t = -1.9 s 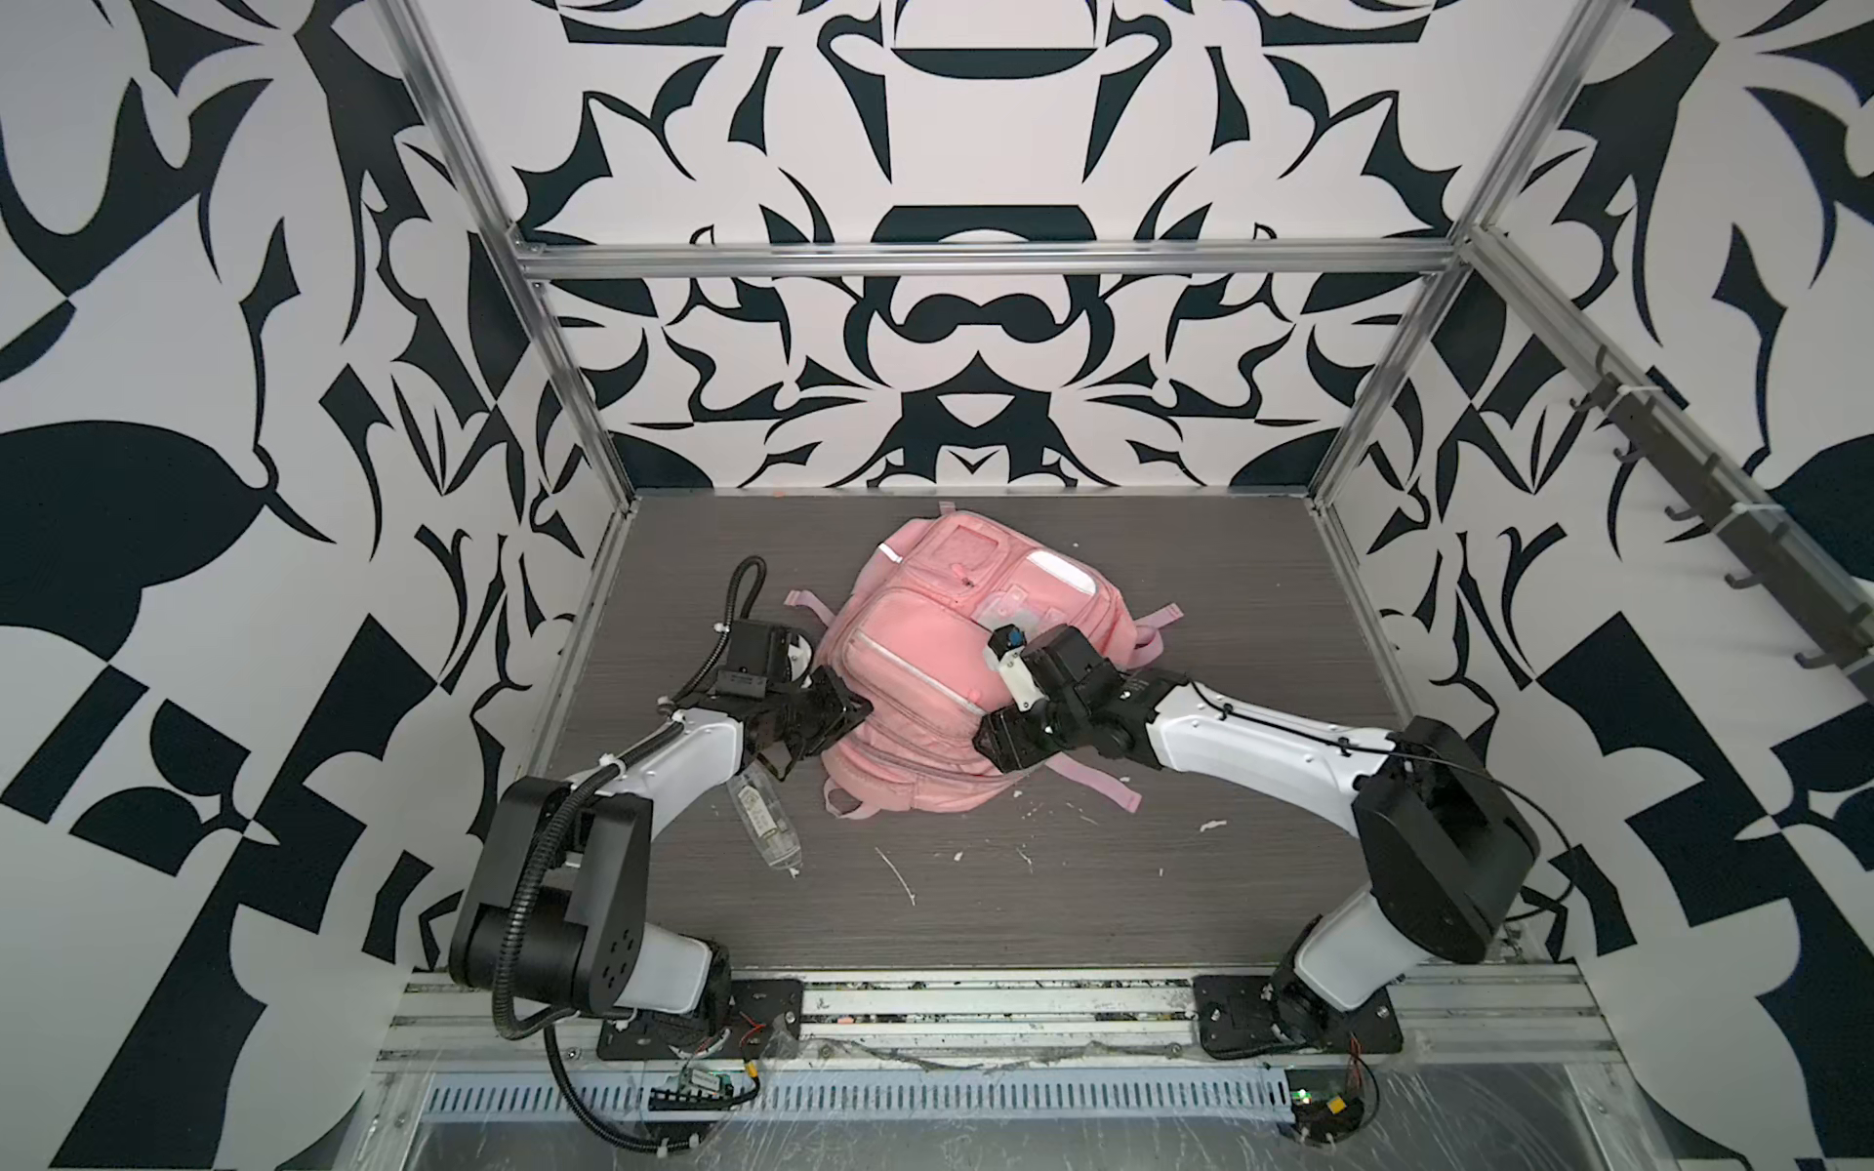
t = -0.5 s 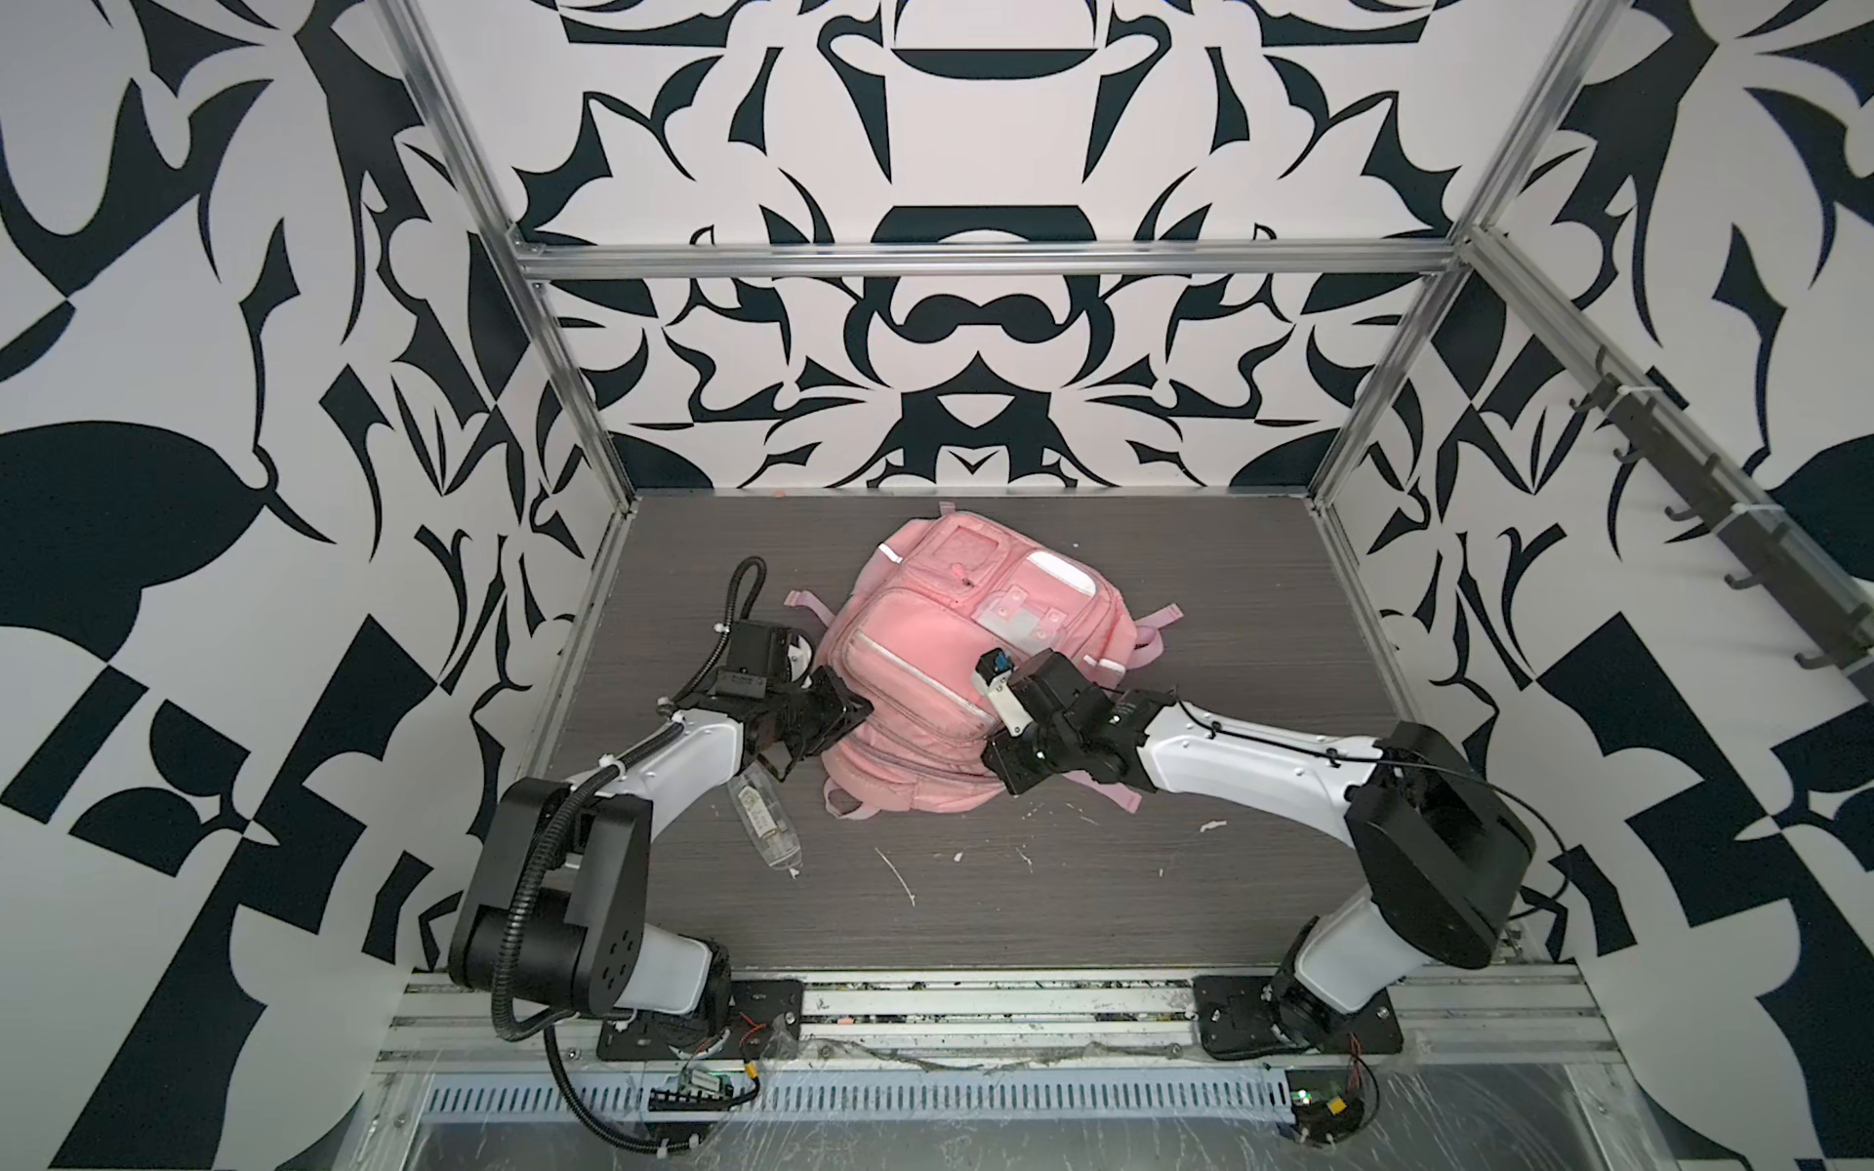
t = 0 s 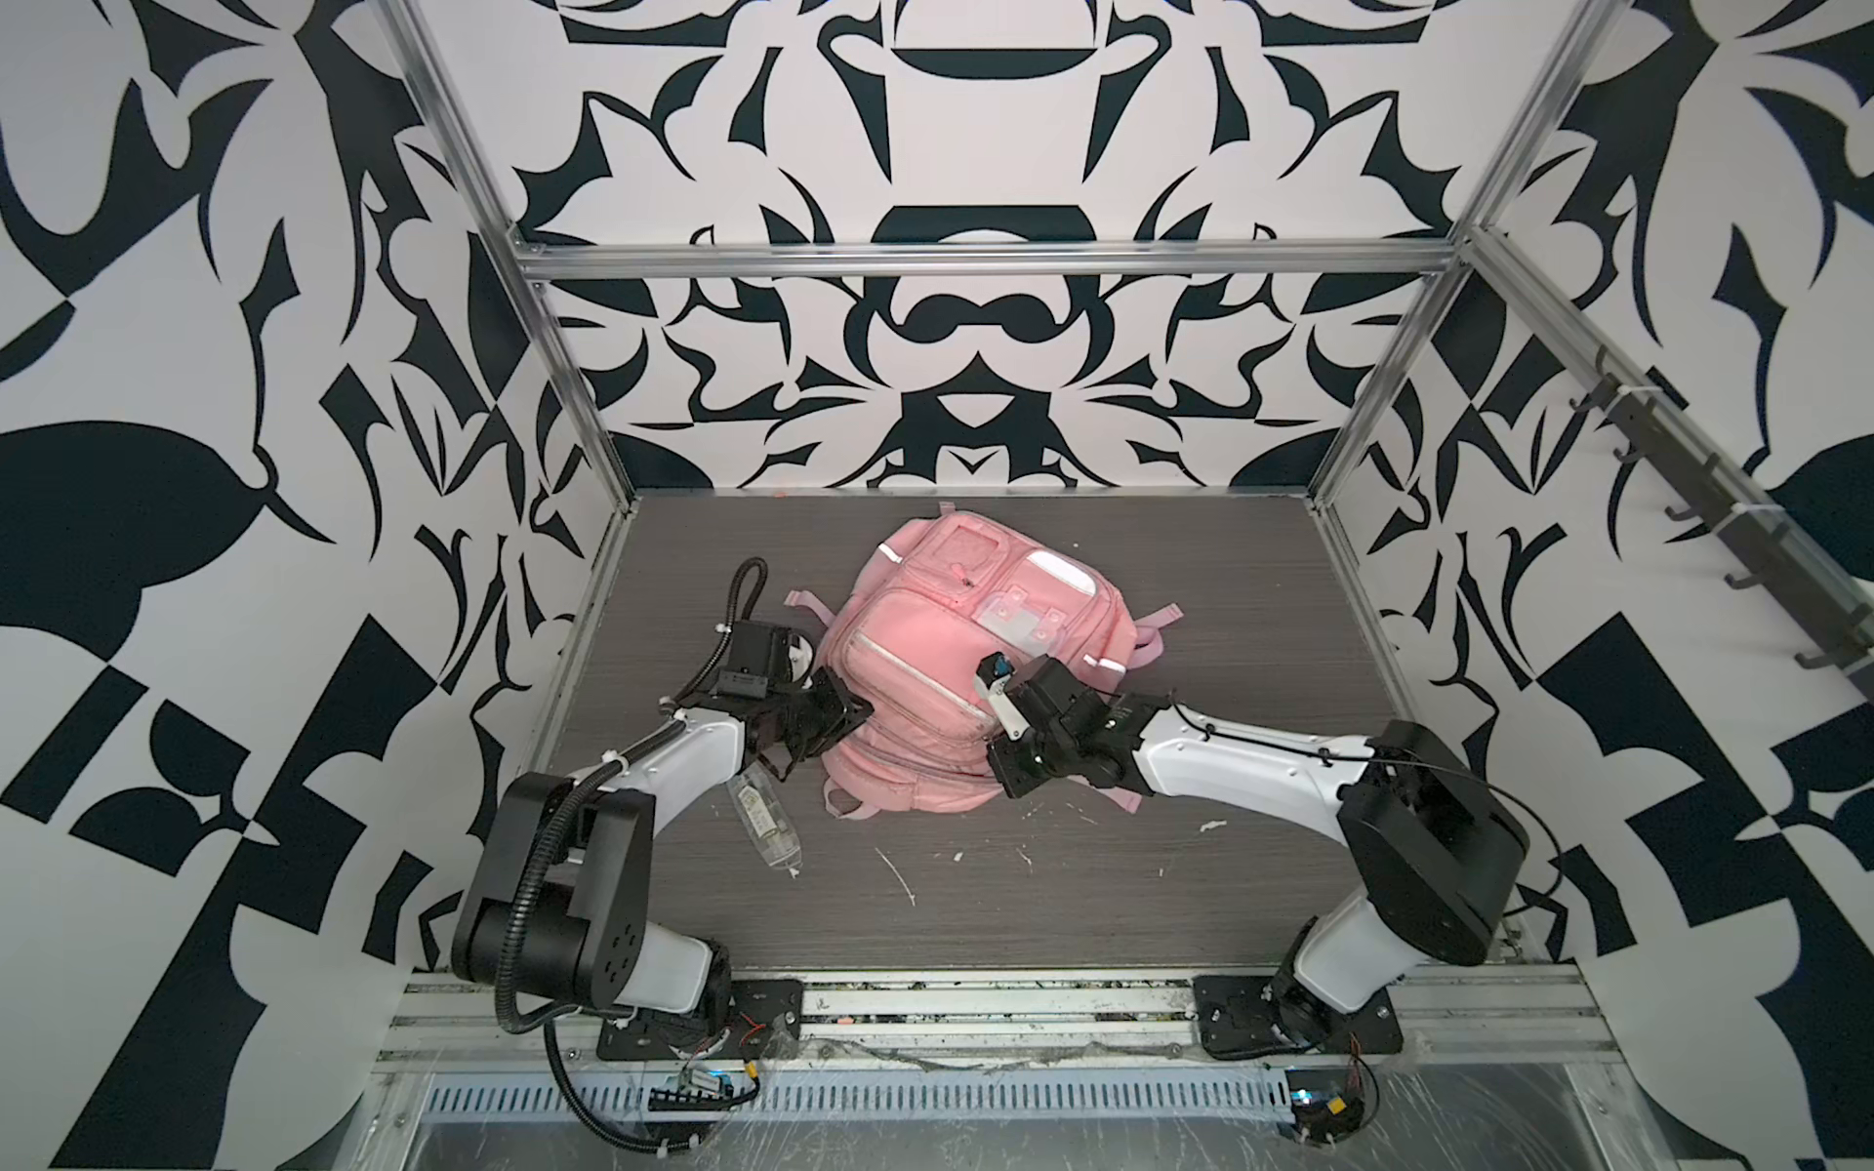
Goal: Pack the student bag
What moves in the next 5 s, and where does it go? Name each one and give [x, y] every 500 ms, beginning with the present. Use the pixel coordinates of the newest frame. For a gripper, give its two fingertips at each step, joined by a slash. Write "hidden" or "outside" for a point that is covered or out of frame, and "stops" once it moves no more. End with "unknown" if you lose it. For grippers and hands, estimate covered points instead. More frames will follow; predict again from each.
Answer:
pink backpack: [963, 659] [963, 659] [963, 659] [963, 659] [966, 659] [990, 667] [1016, 676] [1016, 676] [1018, 676] [1029, 674] [1037, 673]
robot's left gripper: [865, 716]/[872, 709] [866, 715]/[872, 709] [866, 717]/[872, 711] [869, 718]/[875, 711] [870, 717]/[876, 711] [916, 743]/[924, 738] [1007, 779]/[1018, 775] [1010, 781]/[1022, 776] [971, 767]/[996, 763] [911, 718]/[935, 710] [943, 712]/[963, 702]
robot's right gripper: [990, 760]/[997, 756] [998, 765]/[1003, 763] [999, 765]/[1001, 764] [966, 774]/[968, 773] [920, 751]/[922, 750] [982, 751]/[985, 750] [1051, 764]/[1053, 763] [1026, 775]/[1028, 774] [1032, 756]/[1034, 755] [1065, 751]/[1067, 751] [1079, 755]/[1082, 755]

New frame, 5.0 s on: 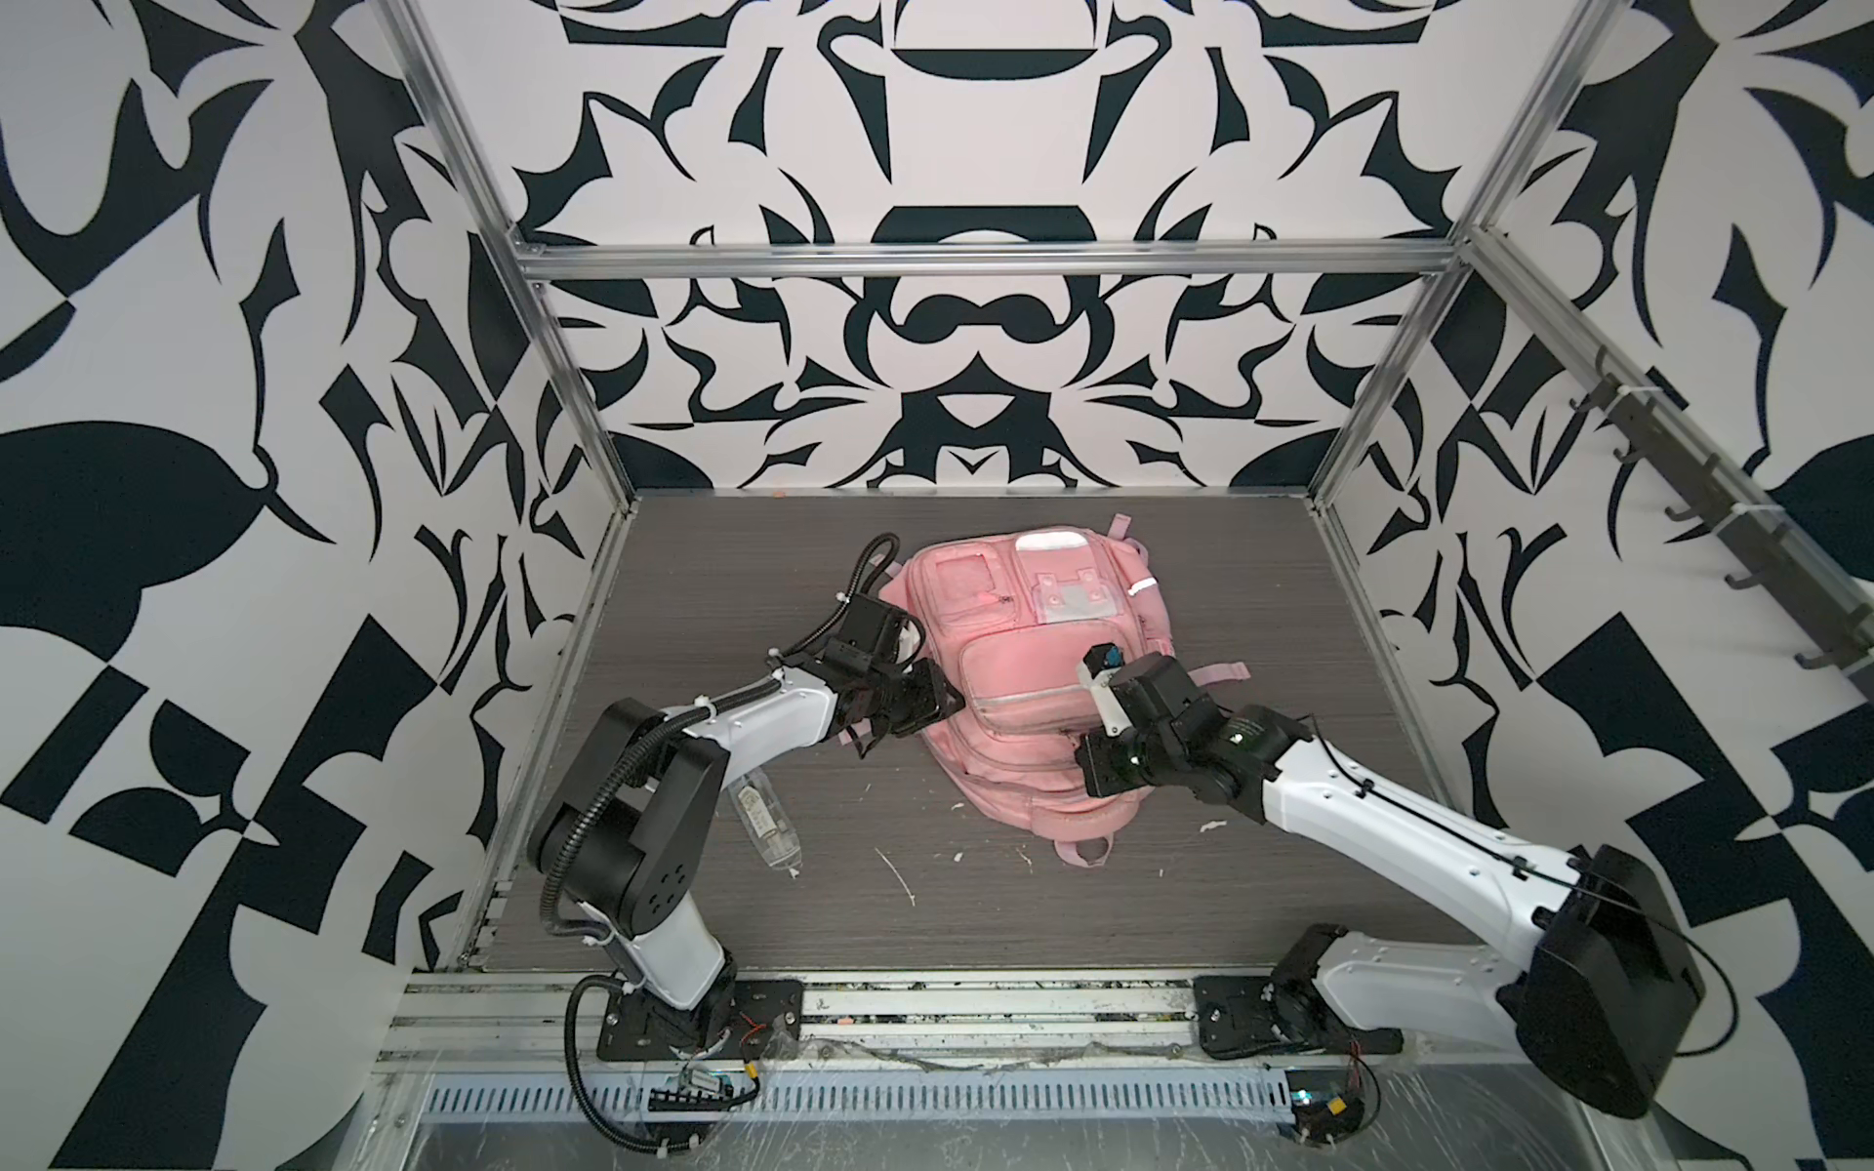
pink backpack: [1037, 673] [1037, 673] [1037, 673] [1042, 673] [1054, 673] [1060, 670] [1020, 666] [975, 652] stops
robot's left gripper: [943, 712]/[963, 703] [956, 706]/[959, 705] [957, 706]/[959, 705] [961, 710]/[963, 708] [987, 722]/[990, 720] [990, 722]/[993, 720] [959, 717]/[962, 715] [924, 728]/[927, 725] [938, 724]/[941, 722] [923, 752]/[944, 740] [878, 742]/[924, 725]
robot's right gripper: [1079, 755]/[1082, 755] [1064, 772]/[1066, 772] [1003, 766]/[1005, 766] [981, 750]/[983, 749] [993, 738]/[996, 738] [1006, 734]/[1008, 733] [981, 732]/[983, 732] [950, 733]/[952, 732] [958, 704]/[974, 702] [998, 704]/[1017, 702] [986, 713]/[1013, 709]

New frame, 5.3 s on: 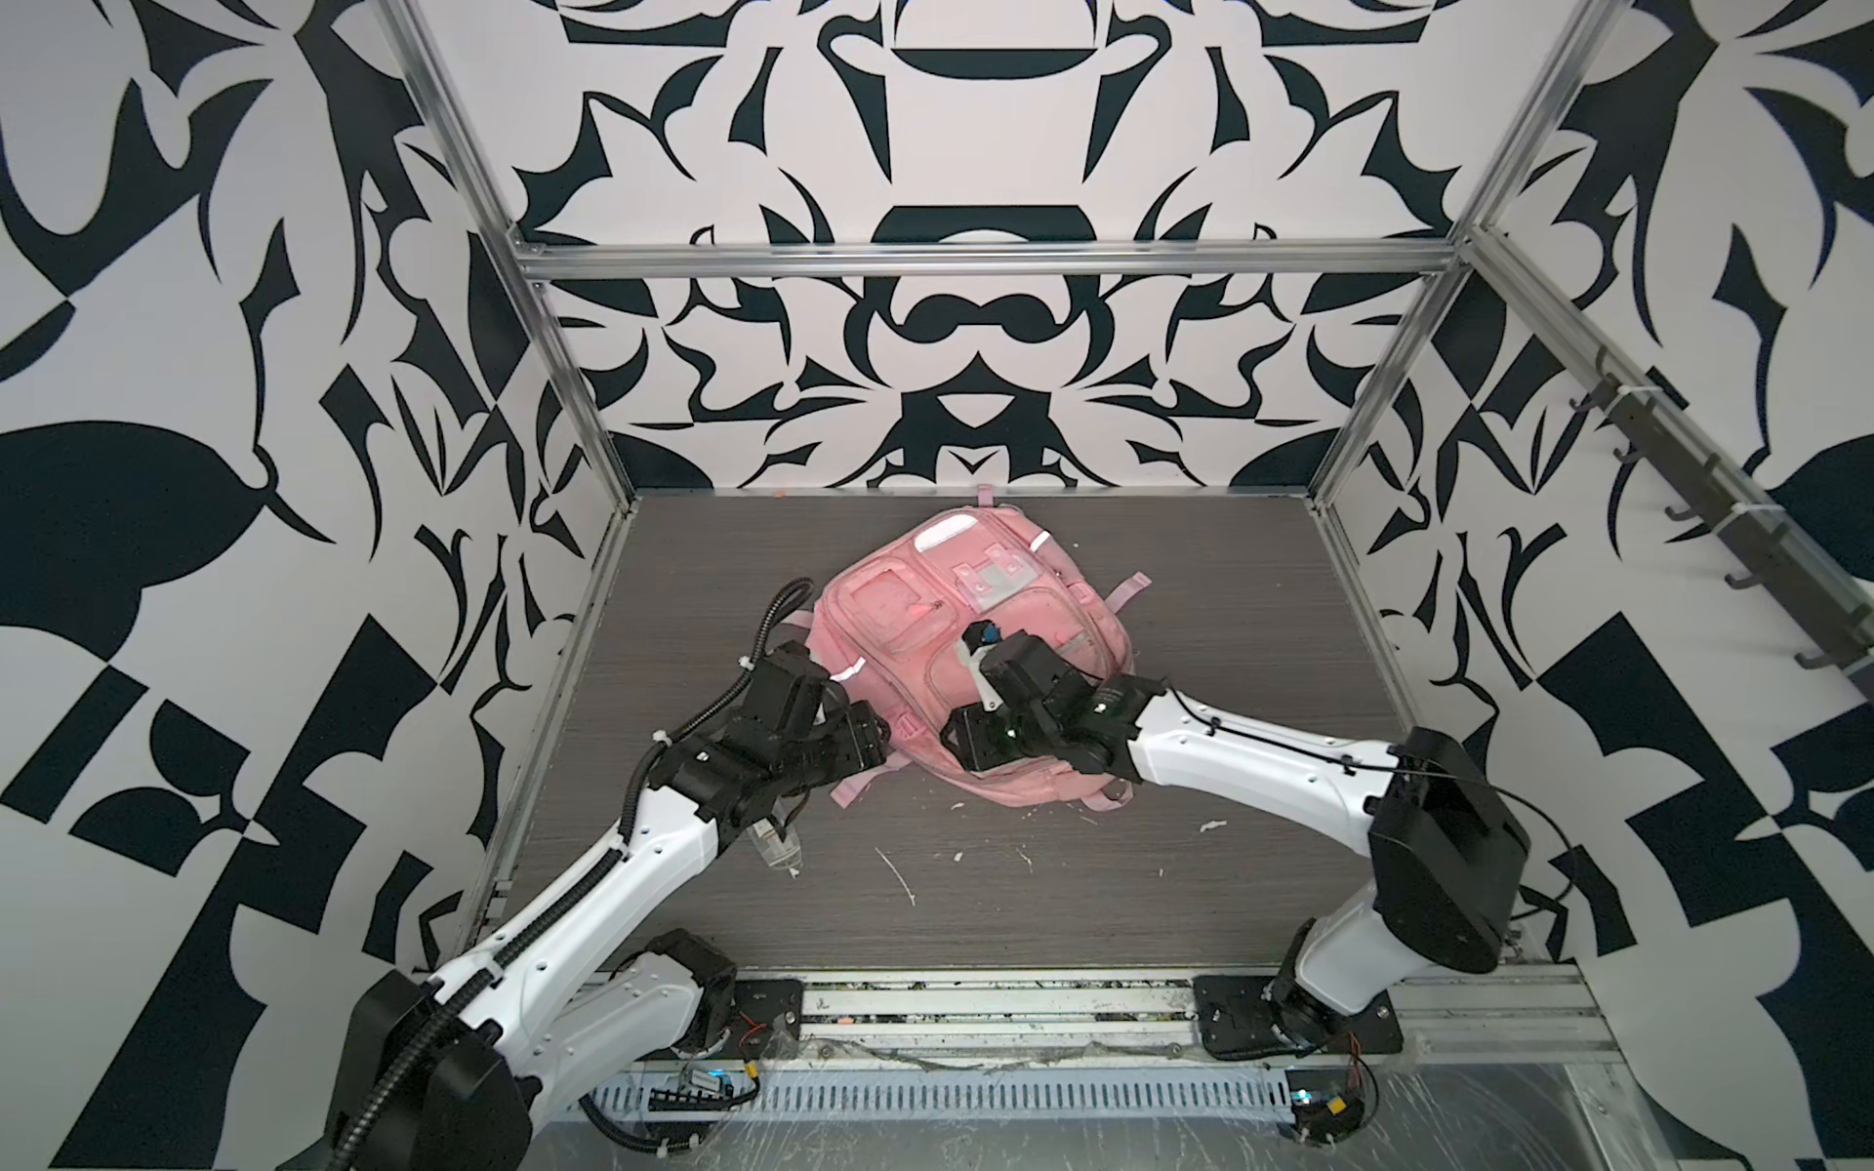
clear plastic pencil case: [764, 817] [764, 817] [764, 817] [764, 817] [764, 817] [764, 817] [770, 821] [780, 824] [798, 820] [820, 812] [830, 810]
robot's left gripper: [833, 749]/[886, 729] [746, 826]/[801, 794] [718, 845]/[781, 802] [728, 809]/[790, 772] [729, 801]/[781, 768] [733, 801]/[780, 771] [743, 803]/[787, 778] [748, 803]/[786, 783] [777, 803]/[813, 782] [811, 784]/[842, 762] [789, 791]/[839, 762]
robot's right gripper: [942, 739]/[974, 729] [854, 796]/[883, 782] [849, 803]/[878, 788] [856, 802]/[886, 788] [861, 804]/[890, 790] [868, 808]/[896, 793] [871, 806]/[900, 791] [878, 808]/[907, 793] [877, 817]/[907, 800] [853, 829]/[882, 814] [865, 829]/[894, 816]

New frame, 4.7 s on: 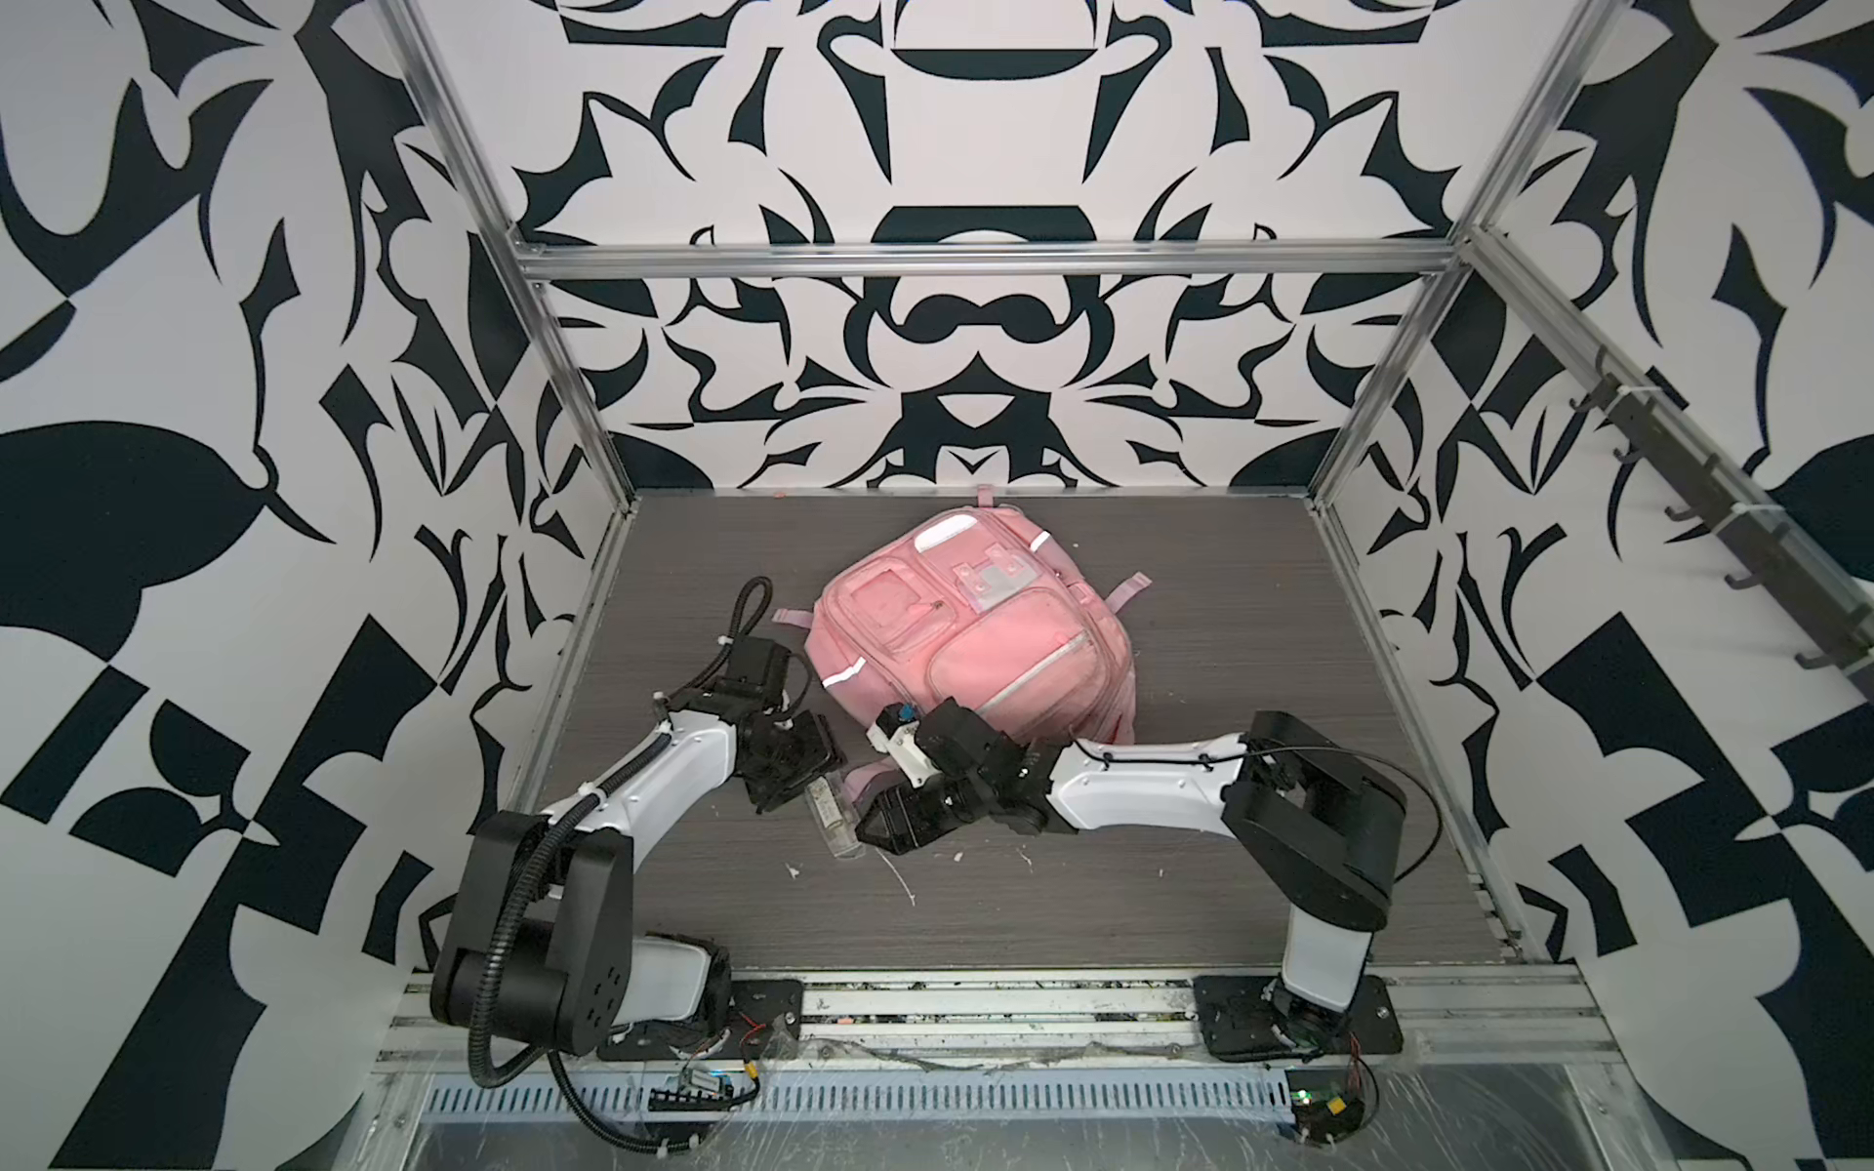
clear plastic pencil case: [829, 808] [831, 811] [831, 811] [840, 808] [853, 804] [858, 797] [865, 793] [874, 789] [881, 782] [921, 748] [996, 713]
robot's left gripper: [804, 786]/[844, 761] [795, 800]/[846, 775] [794, 798]/[841, 780] [800, 797]/[843, 783] [829, 791]/[863, 777] [845, 778]/[877, 764] [842, 767]/[874, 752] [857, 762]/[887, 746] [857, 758]/[889, 741] [839, 730]/[892, 709] [861, 708]/[916, 697]
robot's right gripper: [860, 832]/[889, 818] [870, 828]/[900, 815] [883, 826]/[912, 815] [884, 824]/[913, 814] [877, 822]/[905, 812] [872, 817]/[898, 809] [872, 803]/[897, 795] [863, 779]/[882, 777] [871, 773]/[879, 773] [890, 772]/[898, 773] [999, 691]/[1006, 694]

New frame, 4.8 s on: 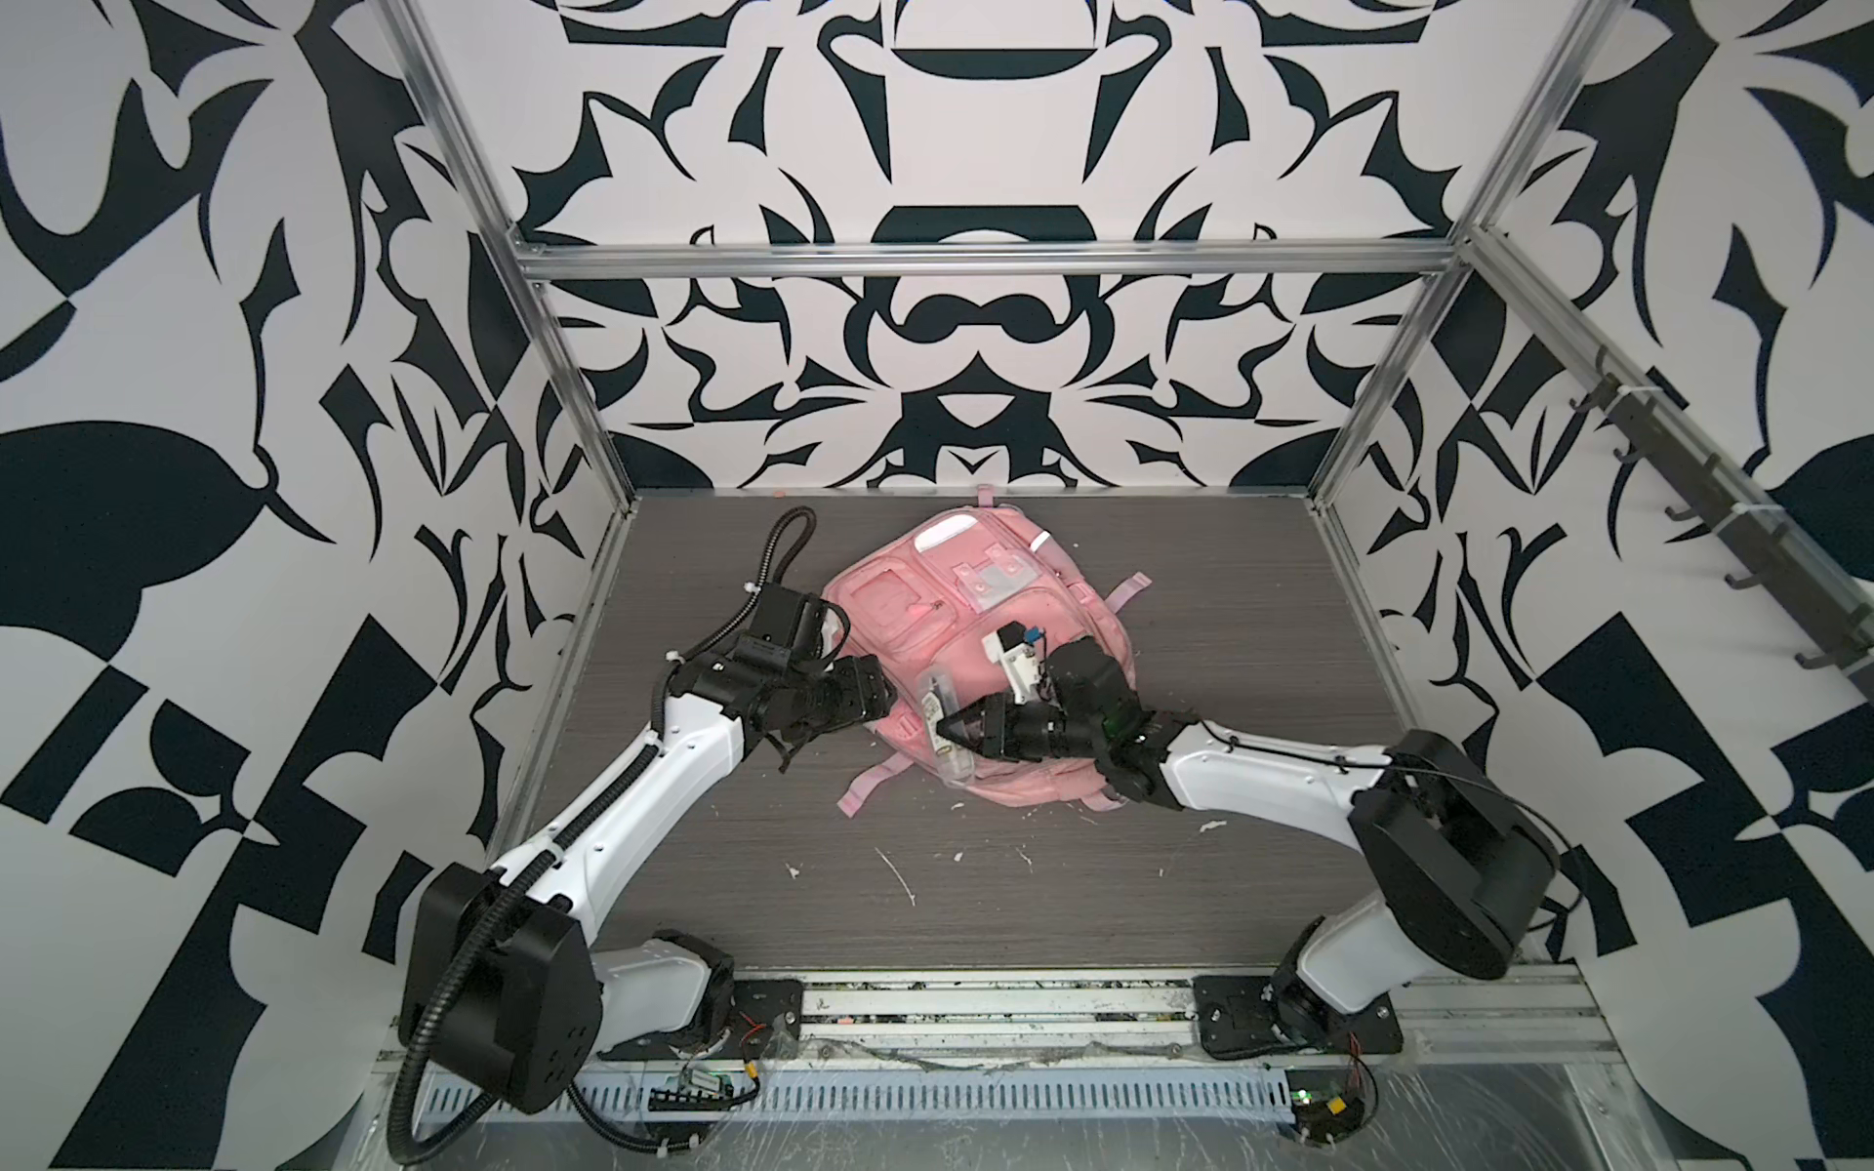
pink backpack: [978, 653] [978, 653] [978, 653] [978, 653] [978, 653] [983, 655] [1007, 670] stops
clear plastic pencil case: [946, 726] [1070, 693] [1148, 678] [1154, 688] [1154, 696] [1150, 700] [1142, 700] hidden hidden hidden hidden
robot's left gripper: [842, 713]/[895, 695] [916, 689]/[968, 695] [984, 701]/[1022, 728] [1000, 711]/[1032, 743] [1008, 716]/[1018, 727] [1026, 707]/[1029, 709] [1071, 708]/[1074, 710] [1075, 691]/[1079, 692] [1069, 684]/[1072, 686] stops
robot's right gripper: [940, 727]/[947, 728] [1085, 669]/[1091, 674] [1145, 679]/[1151, 686] [1146, 683]/[1152, 690] [1146, 688]/[1152, 696] [1143, 696]/[1149, 703] [1136, 693]/[1141, 700] [1082, 688]/[1088, 696] [1054, 654]/[1059, 662] [1037, 648]/[1053, 670] [1073, 664]/[1095, 680]

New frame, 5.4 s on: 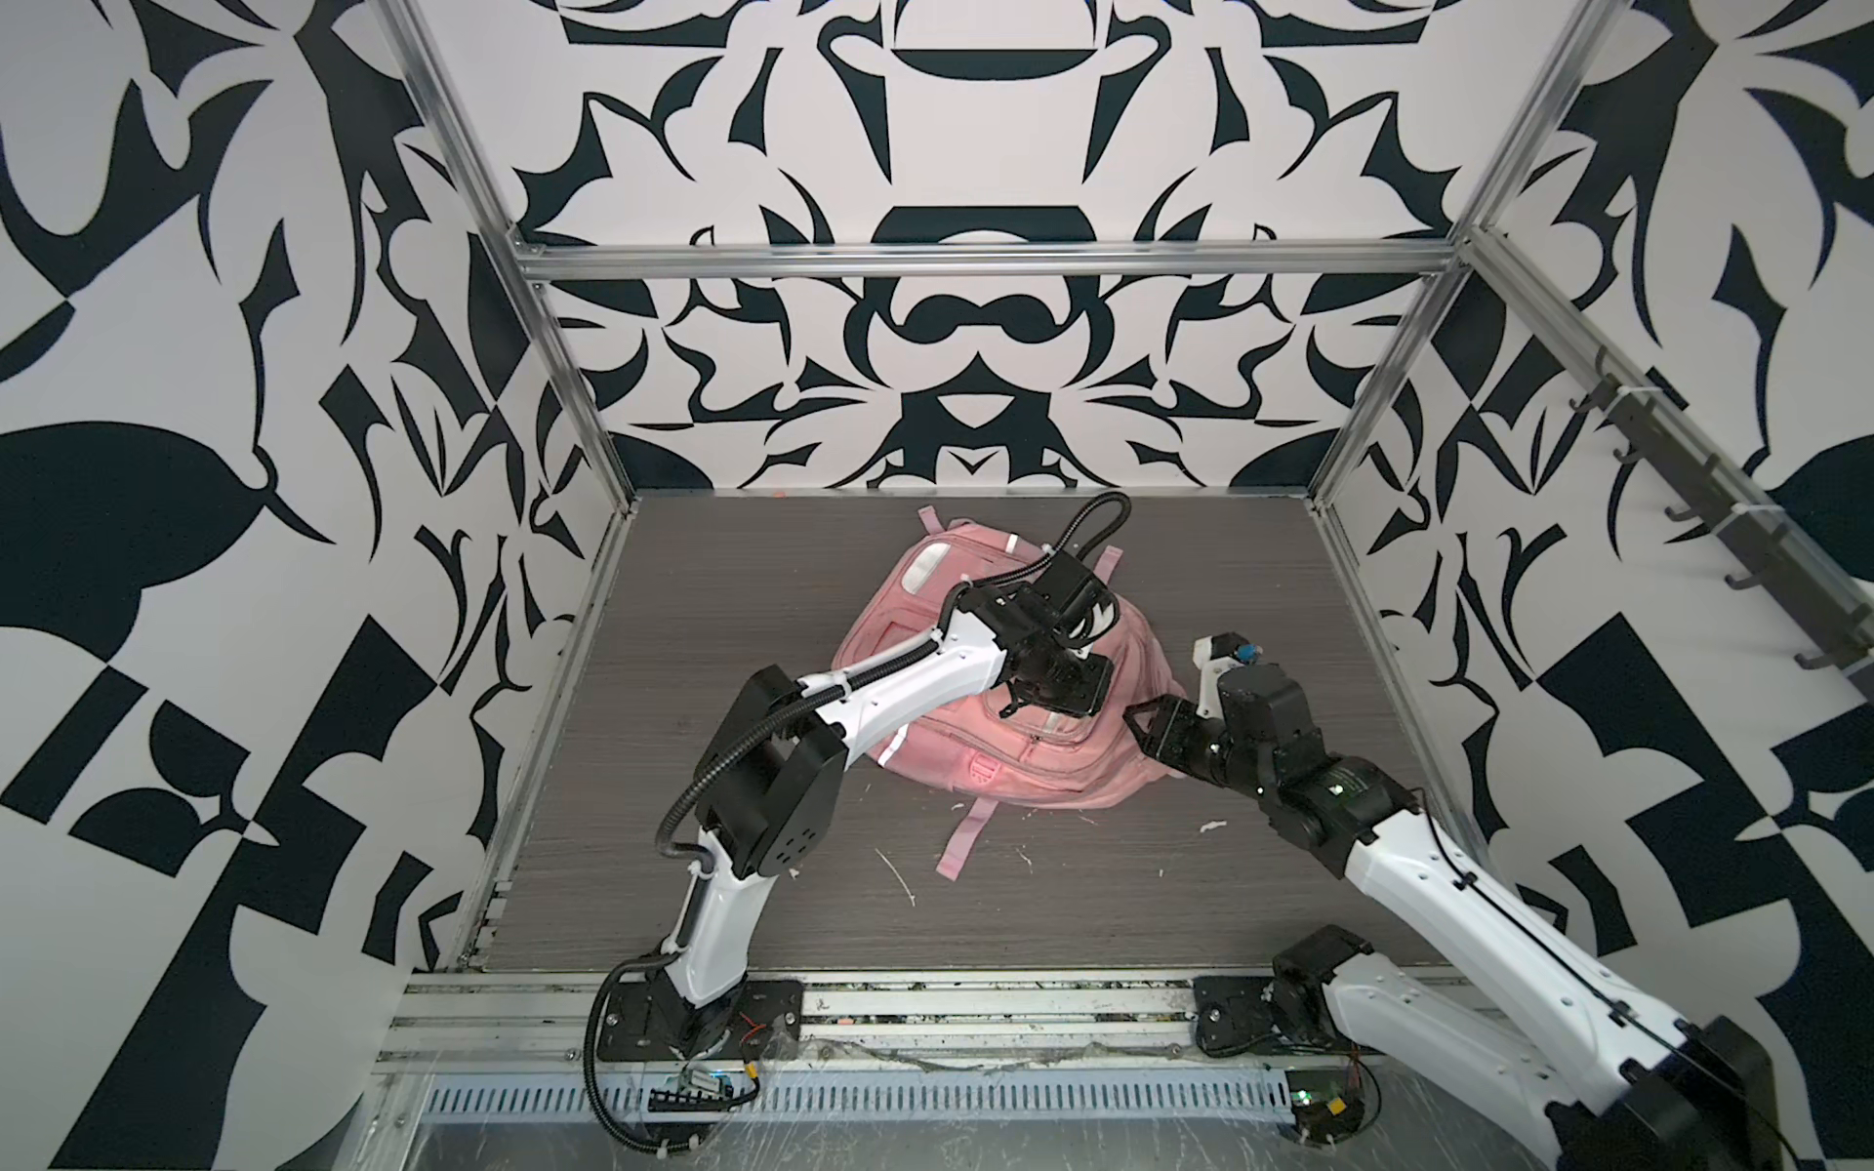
robot's left gripper: [1093, 702]/[1096, 703] [1035, 701]/[1069, 709] [982, 707]/[1017, 710] [984, 708]/[1018, 708] [988, 710]/[1021, 710] [989, 710]/[1021, 709] [986, 714]/[1019, 713] [986, 716]/[1019, 715] [987, 716]/[1017, 714] [989, 711]/[1006, 710] [990, 708]/[994, 708]
robot's right gripper: [1126, 712]/[1148, 723] [1094, 747]/[1116, 755] [1030, 743]/[1054, 747] [1023, 741]/[1046, 744] [1030, 744]/[1045, 746] [1039, 743]/[1046, 744] [1050, 746]/[1062, 747] [1035, 749]/[1050, 751] stops

